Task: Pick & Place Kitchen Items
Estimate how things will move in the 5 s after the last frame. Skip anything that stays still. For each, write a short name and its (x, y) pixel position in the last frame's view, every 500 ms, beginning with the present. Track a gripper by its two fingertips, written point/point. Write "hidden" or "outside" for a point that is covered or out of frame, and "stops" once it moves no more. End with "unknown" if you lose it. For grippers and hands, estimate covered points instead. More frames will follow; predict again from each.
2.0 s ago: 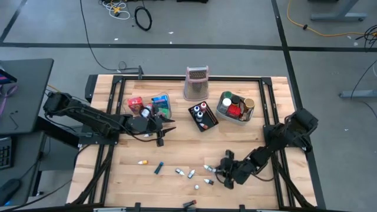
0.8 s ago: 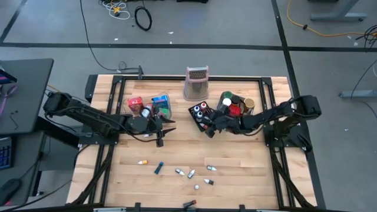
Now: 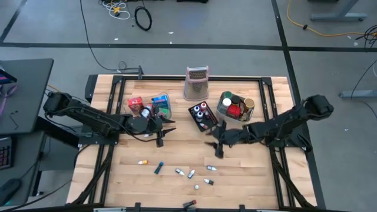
robot's left gripper: (175, 122)/(176, 128) (175, 122)/(176, 128) (175, 123)/(176, 129) (175, 123)/(176, 129) (175, 123)/(176, 129) (175, 123)/(177, 129) (176, 126)/(177, 131) (174, 130)/(175, 135) (164, 138)/(165, 144) (152, 139)/(155, 146) (146, 129)/(150, 136)
robot's right gripper: (204, 142)/(206, 134) (210, 170)/(209, 162) (210, 173)/(211, 166) (209, 170)/(211, 163) (209, 163)/(209, 160) (206, 136)/(207, 133) (205, 116)/(207, 113) (203, 116)/(207, 110) (202, 111)/(207, 104) stops

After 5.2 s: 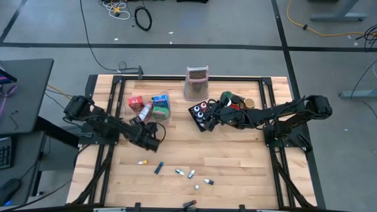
clear plastic container: (147, 109) (147, 107) (146, 106) (146, 103) stops
red box: (136, 104) (136, 101) (137, 99) (137, 96) stops
green box: (160, 113) (159, 112) (159, 111) (160, 109) stops
long red and white box: (145, 113) (145, 111) (145, 109) (145, 107) stops
robot's left gripper: (144, 127)/(148, 133) (143, 128)/(145, 135) (149, 124)/(148, 131) (153, 123)/(151, 130) (152, 125)/(151, 130) (153, 126)/(153, 130) (181, 122)/(181, 126) (198, 119)/(198, 123) (203, 119)/(204, 123) (202, 121)/(203, 126) (197, 120)/(198, 127)
robot's right gripper: (201, 111)/(206, 104) (201, 110)/(206, 103) (201, 110)/(206, 103) (201, 110)/(206, 103) (201, 110)/(206, 103) (201, 110)/(206, 103) (204, 112)/(208, 104) (219, 109)/(223, 101) (218, 106)/(222, 98) (218, 108)/(222, 100) (216, 112)/(219, 104)

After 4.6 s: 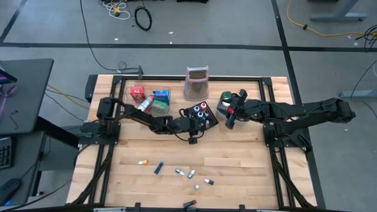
small white-capped bottle: (197, 187) (197, 187) (197, 187) (197, 187) (197, 187) (197, 187) (196, 186) (194, 182) (190, 176) hidden hidden
robot's left gripper: (202, 122)/(203, 127) (193, 120)/(195, 127) (173, 127)/(174, 135) (169, 127)/(170, 135) (170, 131)/(170, 139) (170, 135)/(170, 143) stops
robot's right gripper: (218, 108)/(222, 100) (215, 113)/(218, 105) (212, 130)/(212, 121) (210, 172)/(204, 163) (205, 188)/(198, 181) (198, 196)/(191, 188) (198, 192)/(192, 185) (193, 186)/(191, 184) (188, 163)/(188, 161) (209, 119)/(211, 117) (207, 118)/(209, 116)

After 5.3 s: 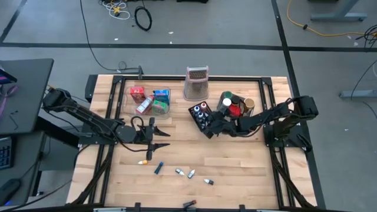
small black dropper bottle: (209, 181) (209, 181) (209, 181) (209, 181) (209, 181) (212, 163) (215, 146) (217, 125) hidden hidden hidden
robot's right gripper: (205, 119)/(209, 114) (205, 132)/(208, 124) (211, 162)/(212, 154) (207, 187)/(208, 179) (206, 185)/(208, 177) (207, 183)/(208, 176) (207, 172)/(207, 169) (216, 119)/(218, 116) (207, 118)/(209, 115) (205, 115)/(208, 112) (205, 115)/(208, 111)

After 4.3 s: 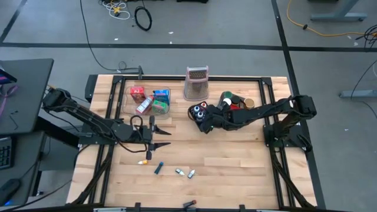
small dropper bottle with grey label: (191, 174) (191, 174) (191, 174) (191, 174) (191, 174) (191, 174) (191, 174) (191, 174) (193, 171) (195, 163) (197, 158)
robot's left gripper: (171, 135)/(171, 143) (171, 135)/(171, 143) (171, 135)/(171, 143) (170, 144)/(168, 152) stops
robot's right gripper: (206, 115)/(208, 112) (205, 115)/(208, 112) (204, 115)/(208, 111) (201, 125)/(204, 121) (198, 163)/(195, 158) (193, 174)/(190, 169) (191, 180)/(187, 174) (190, 180)/(186, 175) (192, 178)/(188, 174) (191, 176)/(189, 173) (202, 148)/(201, 145)

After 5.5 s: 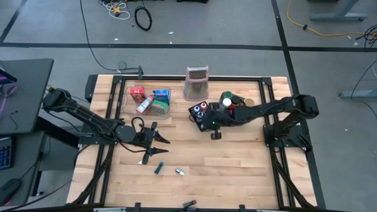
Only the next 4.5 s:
small yellow dropper bottle: (143, 163) (143, 163) (143, 163) (143, 163) hidden hidden hidden hidden hidden (189, 130)
robot's left gripper: (170, 143)/(168, 151) (170, 143)/(168, 151) (169, 142)/(168, 150) (169, 144)/(168, 152) (154, 149)/(154, 156) (144, 157)/(144, 164) (145, 156)/(145, 161) (156, 153)/(157, 157) (181, 137)/(182, 140) (199, 128)/(199, 132)
robot's right gripper: (206, 123)/(206, 120) (205, 123)/(205, 118) (200, 125)/(200, 119) (194, 138)/(194, 133) (193, 142)/(193, 136) (193, 142)/(193, 136) (193, 142)/(193, 136) (193, 142)/(193, 136) (208, 140)/(207, 134) (219, 121)/(221, 116)

